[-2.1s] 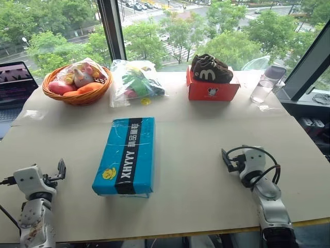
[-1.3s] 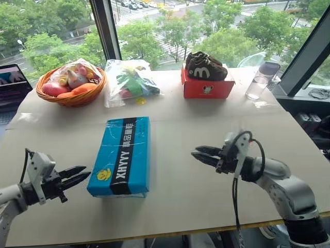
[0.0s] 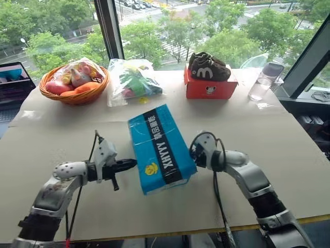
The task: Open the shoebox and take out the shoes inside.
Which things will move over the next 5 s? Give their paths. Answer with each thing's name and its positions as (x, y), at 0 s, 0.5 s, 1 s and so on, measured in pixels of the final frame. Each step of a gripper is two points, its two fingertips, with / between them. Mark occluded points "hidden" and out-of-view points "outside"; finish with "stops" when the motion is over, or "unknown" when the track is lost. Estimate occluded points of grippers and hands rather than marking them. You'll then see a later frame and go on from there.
blue shoebox: (161, 150) (164, 148) (163, 147) (161, 147) (154, 148) (140, 145) (131, 150) (132, 154) (131, 154) (132, 154) (135, 151)
left gripper: (136, 161)/(137, 163) (134, 163)/(135, 165) (122, 179)/(123, 180) (126, 195)/(127, 196) (128, 193)/(129, 194) (125, 192)/(127, 194) (107, 172)/(109, 175) (95, 156)/(97, 158) (96, 160)/(97, 162) (98, 162)/(99, 164) (99, 162)/(100, 164)
right gripper: (180, 157)/(181, 154) (183, 160)/(184, 158) (183, 159)/(184, 157) (181, 151)/(182, 149) (174, 147)/(175, 145) (129, 126)/(131, 124) (111, 121)/(113, 118) (137, 132)/(139, 128) (150, 145)/(153, 133) (148, 153)/(151, 132) (151, 152)/(153, 138)

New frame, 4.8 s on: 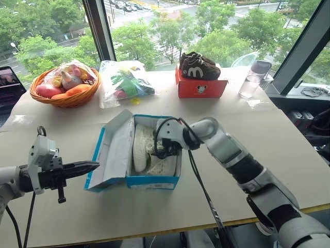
blue shoebox: (135, 152) (136, 149) (131, 150) (126, 150) (127, 149) (134, 150) stops
white shoe: (164, 153) (163, 152) (159, 150) (152, 139) (156, 120) (173, 98) (192, 118) (212, 138) (220, 146) stops
white shoe: (144, 147) (145, 145) (141, 146) (134, 145) (140, 146) (147, 145) stops
left gripper: (98, 163)/(100, 165) (100, 161)/(101, 163) (101, 160)/(102, 162) (102, 159)/(103, 161) (103, 159)/(104, 161) (104, 160)/(105, 161) (105, 160)/(106, 162) (107, 161)/(108, 163) stops
right gripper: (151, 154)/(153, 136) (152, 148)/(154, 143) (149, 139)/(151, 133) (144, 123)/(147, 117) (156, 106)/(160, 101) (178, 84)/(181, 81) (196, 111)/(201, 102) (215, 139)/(222, 124) (201, 146)/(209, 127) (158, 140)/(165, 121) (149, 136)/(155, 120)

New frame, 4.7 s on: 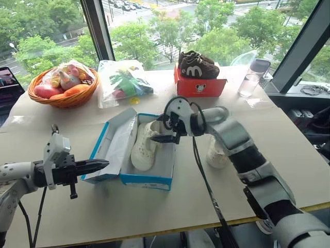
blue shoebox: (133, 150) (132, 150) (132, 149) (132, 149) (133, 148) (135, 147) (136, 146) (136, 145) (136, 144) (136, 144) (140, 139)
white shoe: (146, 145) (147, 143) (149, 141) (149, 136) (151, 134) (154, 132) (155, 131) (156, 130) (156, 127) (155, 122) (158, 119)
left gripper: (108, 161)/(109, 163) (108, 161)/(109, 163) (108, 162)/(109, 164) (108, 162)/(109, 164) (109, 161)/(110, 164) (109, 161)/(110, 163) (110, 161)/(111, 163) (111, 160)/(112, 162) (111, 160)/(112, 162) (111, 162)/(112, 164) (113, 156)/(114, 158)
right gripper: (150, 138)/(156, 119) (149, 134)/(154, 120) (147, 130)/(153, 121) (151, 119)/(156, 113) (171, 104)/(175, 99) (192, 90)/(195, 86) (192, 102)/(195, 98) (154, 128)/(159, 114) (146, 132)/(153, 112) (146, 132)/(156, 112) (151, 131)/(166, 114)

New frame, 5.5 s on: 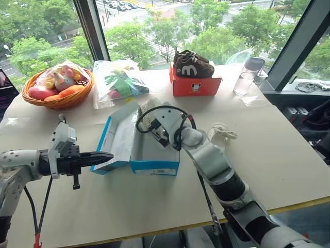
white shoe: (154, 120) (150, 121) (158, 106) (180, 85) (223, 84) (248, 98) (240, 144) (242, 150) (246, 157) (251, 163) (249, 163)
left gripper: (113, 154)/(114, 157) (114, 155)/(115, 157) (114, 156)/(115, 158) (116, 156)/(117, 158) (119, 157)/(120, 160) (123, 160)/(124, 161) (126, 161)/(127, 163) (125, 159)/(126, 161) (125, 157)/(126, 159) (124, 155)/(125, 157) (123, 151)/(124, 153)
right gripper: (148, 129)/(165, 115) (146, 132)/(159, 121) (158, 115)/(170, 106) (182, 93)/(194, 84) (223, 93)/(232, 88) (249, 105)/(256, 103) (244, 148)/(250, 147) (240, 150)/(247, 144) (238, 150)/(246, 139) (236, 151)/(245, 134) (221, 148)/(234, 134)

